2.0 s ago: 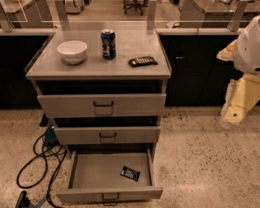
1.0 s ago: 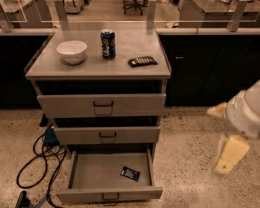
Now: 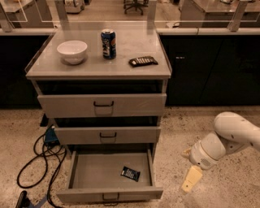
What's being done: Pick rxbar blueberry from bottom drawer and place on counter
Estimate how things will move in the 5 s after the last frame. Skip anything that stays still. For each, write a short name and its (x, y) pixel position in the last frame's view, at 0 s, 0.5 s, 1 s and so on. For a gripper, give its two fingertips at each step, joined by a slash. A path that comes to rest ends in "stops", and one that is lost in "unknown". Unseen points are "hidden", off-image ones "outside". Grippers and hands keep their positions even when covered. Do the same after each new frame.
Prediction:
robot gripper: (183, 193)/(181, 155) (181, 194)/(179, 157) (174, 198)/(173, 159) (148, 182)/(160, 143) (141, 173)/(157, 134) (140, 174)/(157, 135) (136, 182)/(156, 143) (145, 183)/(165, 143) (144, 173)/(167, 137) (145, 173)/(166, 137) (143, 171)/(159, 136)

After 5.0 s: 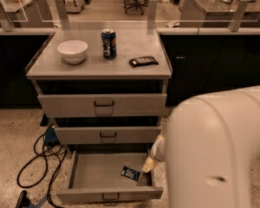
robot gripper: (143, 171)/(159, 136) (135, 173)/(150, 143) (132, 186)/(144, 157) (132, 186)/(143, 157) (133, 188)/(142, 160) (133, 187)/(141, 160) (134, 177)/(144, 150) (127, 180)/(138, 154) (124, 183)/(133, 158) (121, 185)/(131, 161) (119, 187)/(128, 164)

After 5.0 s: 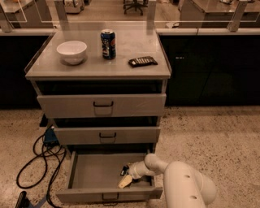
dark blue RXBAR blueberry bar: (130, 173) (130, 173) (130, 173) (130, 174) (130, 174) (130, 174) (130, 174) (129, 174) (129, 163) (132, 157) (145, 153)
robot gripper: (119, 187)/(128, 164) (115, 182)/(128, 159) (117, 182)/(130, 160) (120, 181)/(132, 161) (121, 177)/(131, 161) (123, 173)/(131, 162) (123, 171)/(127, 165) (123, 167)/(125, 164) (125, 154)/(126, 151) (128, 148)/(129, 145) (141, 144)/(142, 141)

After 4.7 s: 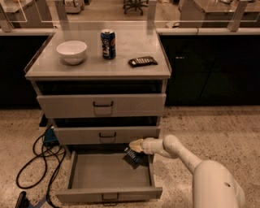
dark blue RXBAR blueberry bar: (133, 154) (151, 152) (164, 151) (163, 153) (162, 146) (163, 137) (165, 127) (164, 117) (149, 104) (138, 97) (136, 90)
robot gripper: (129, 146)/(130, 143) (147, 143)/(148, 140) (159, 141)/(160, 138) (158, 142)/(159, 140) (157, 136)/(158, 134) (157, 127)/(159, 124) (159, 117)/(160, 114) (156, 106)/(157, 102) (139, 92)/(141, 88) (128, 83)/(130, 79) (126, 78)/(128, 74)

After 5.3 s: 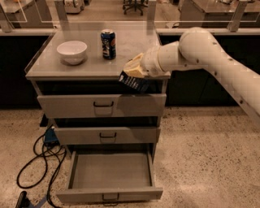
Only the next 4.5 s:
dark blue RXBAR blueberry bar: (134, 82) (126, 61) (131, 38) (148, 18) (158, 27) (152, 43) (135, 56) (135, 57) (134, 57) (132, 57)
robot gripper: (123, 71)/(125, 67) (114, 50)/(116, 46) (118, 25)/(120, 21) (137, 4)/(139, 2) (149, 13)/(151, 11) (144, 31)/(146, 28) (123, 50)/(125, 47) (123, 52)/(125, 49) (122, 53)/(127, 46) (121, 54)/(128, 44)

